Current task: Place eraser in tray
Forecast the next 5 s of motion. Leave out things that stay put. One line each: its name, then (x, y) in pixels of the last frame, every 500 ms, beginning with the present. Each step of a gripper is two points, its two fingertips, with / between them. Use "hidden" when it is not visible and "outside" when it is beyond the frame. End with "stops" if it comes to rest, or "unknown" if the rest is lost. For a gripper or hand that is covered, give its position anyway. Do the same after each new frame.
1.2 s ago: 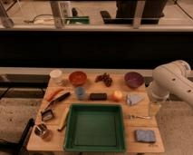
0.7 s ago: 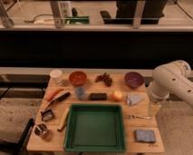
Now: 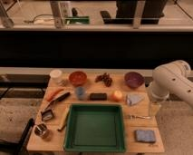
robot's right gripper: (151, 114)/(145, 92) (151, 114)/(145, 92) (151, 114)/(145, 92) (150, 115)/(144, 93) (148, 116)/(141, 94) (141, 117)/(135, 94) (141, 117)/(134, 95) (137, 116)/(130, 94) (132, 116)/(126, 94) (130, 115)/(124, 93) (128, 113)/(123, 92)

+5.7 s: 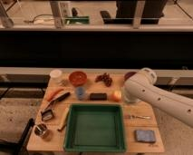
robot's right gripper: (125, 112)/(120, 90) (123, 111)/(119, 89) (120, 108)/(116, 87) (115, 104)/(110, 84) (112, 101)/(107, 82) (106, 98)/(101, 80) (103, 98)/(99, 80) (102, 98)/(98, 81) (102, 100)/(99, 83) (101, 102)/(98, 86) (101, 103)/(98, 88)

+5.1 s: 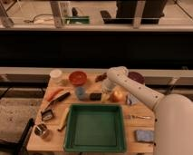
black rectangular eraser: (98, 97) (99, 99) (100, 102) (100, 105) (101, 107) (102, 109) (103, 110) (104, 111) (105, 113) (104, 114) (101, 113)
robot's right gripper: (101, 102)/(98, 88) (101, 95)/(100, 90) (102, 88)/(102, 87) (103, 86)/(103, 85) (105, 99)/(105, 97) (108, 106)/(108, 104) (109, 105)/(109, 104) (110, 108)/(110, 107) (111, 111)/(111, 109) (110, 111)/(110, 106) (108, 120)/(106, 101)

